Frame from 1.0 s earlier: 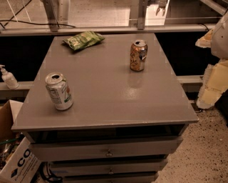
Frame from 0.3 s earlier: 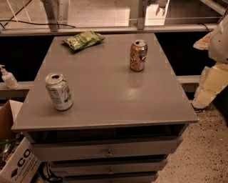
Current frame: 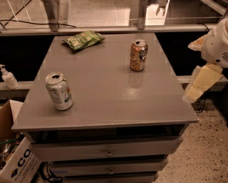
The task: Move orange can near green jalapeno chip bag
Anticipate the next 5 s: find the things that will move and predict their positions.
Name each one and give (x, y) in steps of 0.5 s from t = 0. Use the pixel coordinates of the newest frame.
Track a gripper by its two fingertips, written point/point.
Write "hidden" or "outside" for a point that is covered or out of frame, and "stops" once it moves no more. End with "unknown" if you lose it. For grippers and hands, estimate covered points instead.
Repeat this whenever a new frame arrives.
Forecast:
orange soda can: (138, 56) (138, 56) (138, 56) (138, 56) (138, 56) (138, 56) (138, 55) (138, 54) (137, 53) (134, 46) (135, 45)
robot gripper: (187, 99)/(189, 46) (175, 93)/(181, 47) (164, 89)/(172, 47) (161, 86)/(171, 46) (154, 81)/(166, 46) (145, 75)/(160, 45) (139, 69)/(152, 45) (134, 63)/(145, 46) (129, 57)/(137, 46) (126, 49)/(134, 38) (127, 48)/(135, 38)

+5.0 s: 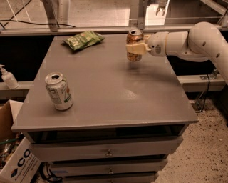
orange soda can: (135, 45) (121, 42) (108, 37) (98, 34) (95, 35) (96, 36) stops
robot gripper: (127, 48)/(135, 38) (114, 45)/(122, 36) (100, 41)/(108, 32) (91, 38)/(99, 29) (88, 38)/(95, 30) (89, 39)/(97, 30) (90, 39)/(98, 30) (90, 39)/(98, 30) (89, 41)/(99, 30) (90, 49)/(108, 30) (100, 47)/(121, 28)

